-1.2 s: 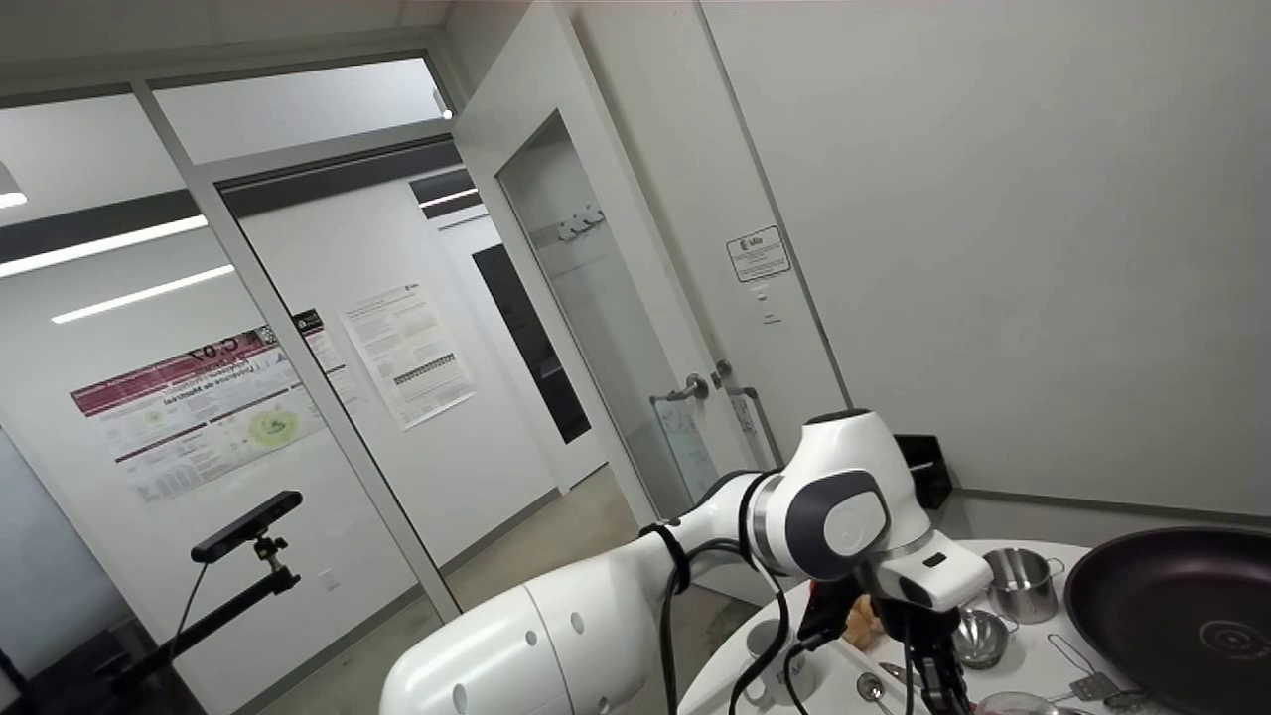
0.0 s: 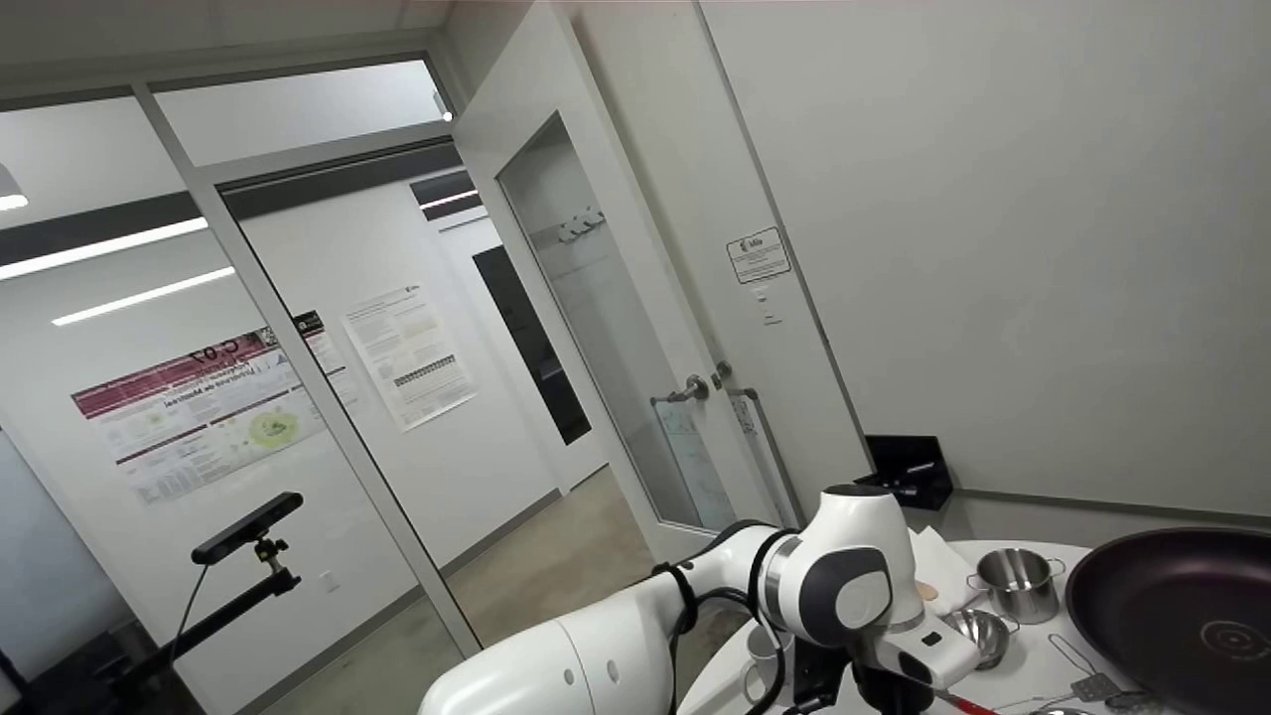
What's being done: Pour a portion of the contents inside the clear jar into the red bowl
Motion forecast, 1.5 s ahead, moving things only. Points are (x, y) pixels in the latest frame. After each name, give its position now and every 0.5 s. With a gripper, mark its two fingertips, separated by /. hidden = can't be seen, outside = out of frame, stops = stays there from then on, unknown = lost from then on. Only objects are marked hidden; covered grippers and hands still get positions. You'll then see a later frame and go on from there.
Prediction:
gripper: outside outside outside/(878, 686) outside/(890, 679)

